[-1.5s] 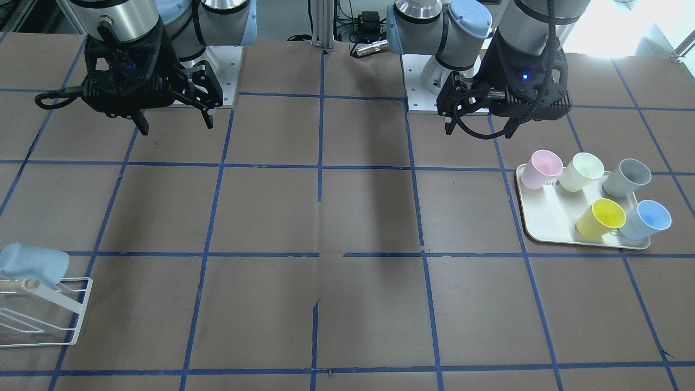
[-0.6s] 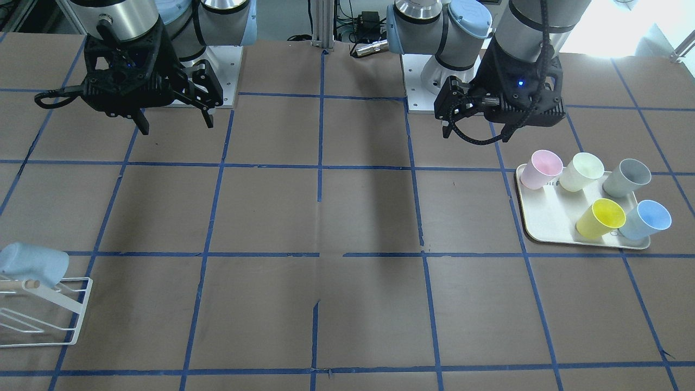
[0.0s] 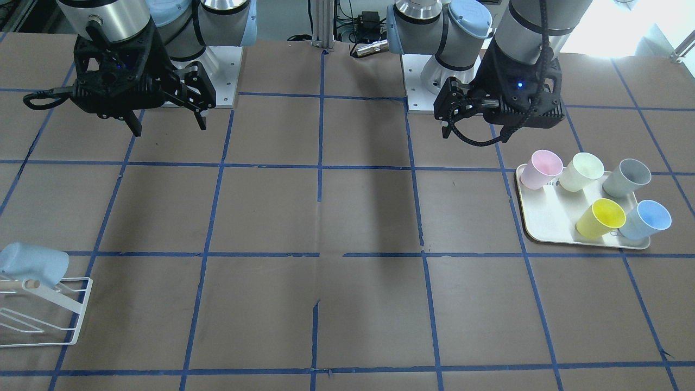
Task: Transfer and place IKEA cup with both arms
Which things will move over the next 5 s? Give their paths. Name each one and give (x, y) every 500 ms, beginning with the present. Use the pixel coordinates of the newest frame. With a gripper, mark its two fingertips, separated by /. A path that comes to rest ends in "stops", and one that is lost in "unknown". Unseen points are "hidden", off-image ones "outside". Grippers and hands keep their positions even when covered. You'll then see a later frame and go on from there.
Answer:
robot's right gripper: (200, 127)/(141, 132) (171, 134)/(110, 137) (123, 178)/(62, 184) (80, 223)/(21, 237) (54, 241)/outside (49, 230)/outside (55, 241)/outside (44, 248)/outside (31, 246)/outside (35, 240)/outside (39, 238)/outside

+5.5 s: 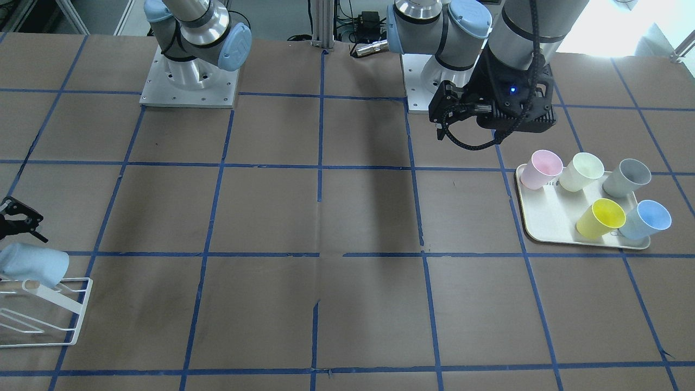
light blue cup: (34, 264) (35, 264) (31, 257) (16, 236) (52, 216) (113, 197) (180, 180) (248, 165) (292, 145) (305, 138) (307, 137)
robot's left gripper: (493, 141)/(441, 137) (493, 141)/(441, 137) (494, 140)/(442, 136) (495, 138)/(443, 135) (488, 135)/(435, 130) (470, 130)/(420, 119) (444, 136)/(412, 119) (386, 148)/(374, 133) (347, 162)/(340, 149) (339, 163)/(333, 150) (335, 159)/(331, 144)
robot's right gripper: (43, 241)/(0, 276) (43, 244)/(6, 275) (32, 245)/(0, 271) (12, 216)/outside (30, 189)/outside (105, 171)/(78, 205) (190, 158)/(173, 198) (246, 140)/(235, 181) (284, 119)/(277, 160) (297, 113)/(291, 154) (297, 113)/(291, 154)

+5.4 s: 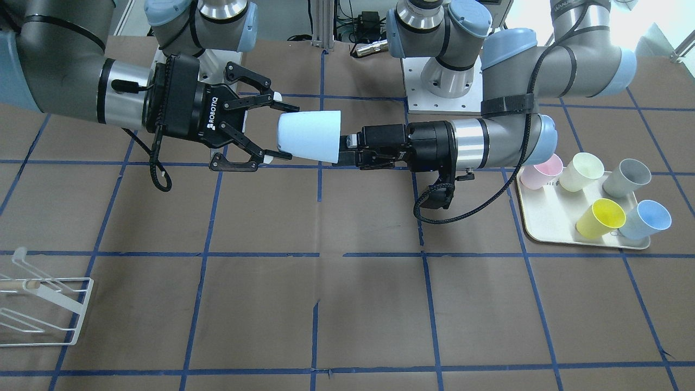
light blue cup: (309, 136) (314, 135) (319, 135) (333, 139) (347, 143) (381, 152) (458, 174) (515, 199) (535, 208) (546, 213) (553, 217)
robot's left gripper: (331, 159)/(329, 144) (327, 157)/(325, 144) (322, 150)/(321, 145) (322, 141)/(322, 140) (327, 138)/(327, 137) (386, 162)/(386, 161) (465, 181)/(464, 180) (527, 206)/(526, 205) (570, 217)/(568, 217) (570, 226)/(568, 225) (566, 228)/(565, 227)
robot's right gripper: (298, 112)/(291, 154) (303, 111)/(298, 152) (306, 112)/(300, 153) (304, 105)/(297, 154) (290, 101)/(276, 160) (260, 101)/(238, 151) (224, 113)/(187, 149) (212, 111)/(164, 133) (229, 128)/(175, 142) (219, 137)/(162, 144) (213, 148)/(155, 145)

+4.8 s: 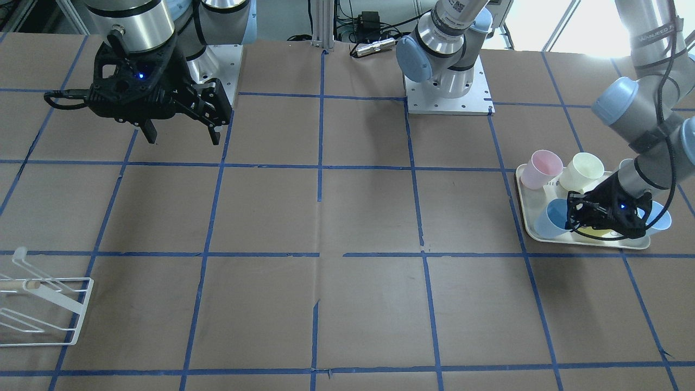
robot's left gripper: (568, 228)/(567, 227) (562, 226)/(561, 225) (576, 230)/(555, 221) (594, 232)/(556, 216) (553, 208)/(507, 196) (475, 159)/(423, 155) (469, 144)/(415, 143) (471, 144)/(417, 143) (472, 148)/(419, 147) (479, 148)/(425, 147) (493, 143)/(440, 144)
robot's right gripper: (214, 142)/(157, 140) (206, 152)/(148, 148) (201, 153)/(143, 148) stops

